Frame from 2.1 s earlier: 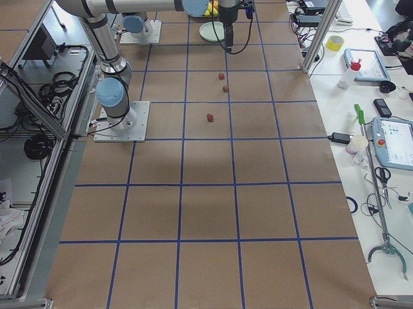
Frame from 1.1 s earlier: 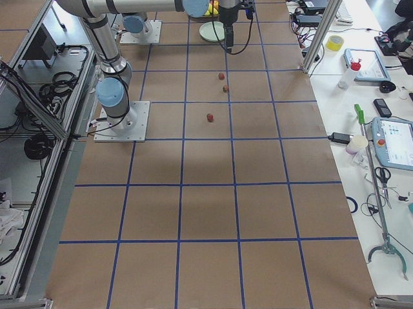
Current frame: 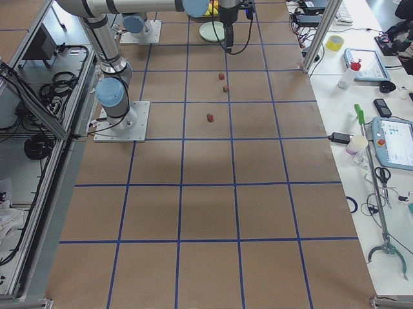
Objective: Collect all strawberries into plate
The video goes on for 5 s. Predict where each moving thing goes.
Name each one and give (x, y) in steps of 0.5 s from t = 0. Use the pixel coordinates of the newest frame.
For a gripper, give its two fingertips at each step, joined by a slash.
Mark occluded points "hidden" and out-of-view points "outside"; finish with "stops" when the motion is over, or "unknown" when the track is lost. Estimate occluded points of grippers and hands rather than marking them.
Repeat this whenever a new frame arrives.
robot's right gripper: (227, 39)/(229, 52) (227, 39)/(229, 51) (227, 39)/(229, 51) (228, 39)/(229, 51) (226, 44)/(227, 56) (222, 56)/(221, 67) (225, 63)/(223, 74) (225, 68)/(224, 78) (223, 70)/(222, 80) (220, 72)/(219, 82) (220, 74)/(219, 81)

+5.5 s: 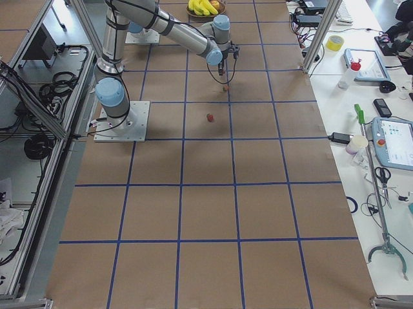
red strawberry: (226, 88) (226, 88) (226, 88) (226, 88) (226, 88) (226, 88) (226, 88) (226, 88) (226, 88) (225, 84) (222, 74)
robot's right gripper: (221, 71)/(220, 75) (214, 55)/(215, 60) (208, 50)/(208, 55) (207, 47)/(207, 58) (218, 52)/(218, 63) (226, 68)/(228, 79) (225, 80)/(228, 91) (221, 82)/(224, 92) (222, 84)/(223, 92) (223, 86)/(224, 90) (219, 71)/(219, 76)

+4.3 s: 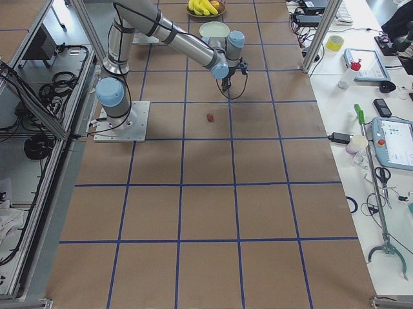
red strawberry: (226, 88) (223, 78) (216, 69) (207, 60) (207, 61) hidden hidden hidden hidden (207, 61) hidden
robot's right gripper: (223, 85)/(224, 91) (223, 81)/(223, 85) (210, 60)/(210, 65) (204, 58)/(204, 62) (207, 53)/(209, 64) (217, 64)/(219, 75) (219, 88)/(219, 98) (216, 104)/(215, 116) (213, 109)/(212, 121) (210, 113)/(209, 123) (209, 116)/(209, 122)

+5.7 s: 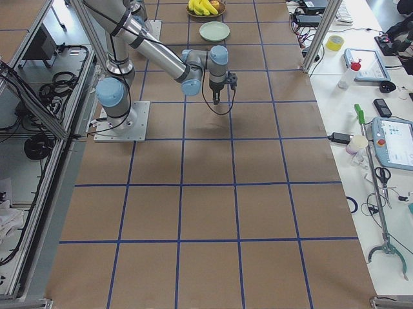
red strawberry: (216, 101) hidden hidden hidden hidden (217, 61) stops
robot's left gripper: outside outside outside outside outside/(210, 1) outside/(212, 4) (218, 9)/(221, 16) (227, 22)/(229, 28) (228, 37)/(228, 44) (223, 47)/(223, 54) (219, 53)/(219, 59)
robot's right gripper: (215, 100)/(215, 105) (214, 64)/(215, 69) (214, 55)/(214, 60) (215, 52)/(215, 61) (218, 48)/(219, 61) (220, 47)/(220, 59) (223, 29)/(223, 41) (220, 28)/(220, 39) (222, 32)/(222, 44) (223, 33)/(223, 45) (226, 31)/(227, 43)

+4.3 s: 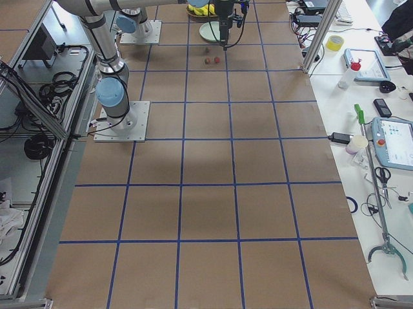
red strawberry: (217, 61) (217, 61) (217, 61) (218, 59) (222, 54) (225, 50) hidden hidden hidden hidden (219, 29)
robot's left gripper: (225, 44)/(225, 51) (221, 51)/(221, 57) (217, 55)/(217, 61) (216, 57)/(216, 62) (218, 58)/(218, 61) (230, 41)/(230, 44) (231, 24)/(230, 27) (219, 26)/(218, 28) (218, 25)/(216, 28) (221, 18)/(221, 24) (220, 24)/(226, 31)
robot's right gripper: (223, 33)/(223, 45) (225, 32)/(225, 44) (226, 31)/(228, 43) (229, 30)/(230, 43) stops

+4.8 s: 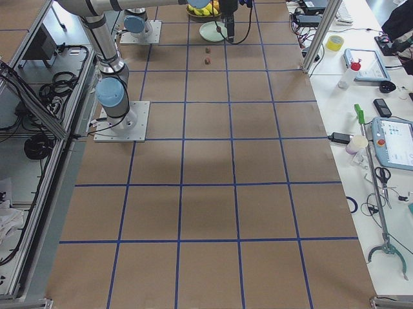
red strawberry: (208, 50) (208, 50) (208, 50) (208, 50) (208, 49) (210, 48) (212, 47) hidden hidden (213, 27) (212, 27)
robot's left gripper: (221, 20)/(225, 27) (216, 32)/(225, 38) (209, 40)/(219, 47) (205, 44)/(216, 51) (203, 47)/(213, 54) (206, 50)/(210, 53) (213, 44)/(217, 46) (217, 30)/(219, 33) (213, 28)/(214, 31) (212, 27)/(213, 30) (211, 23)/(216, 31)

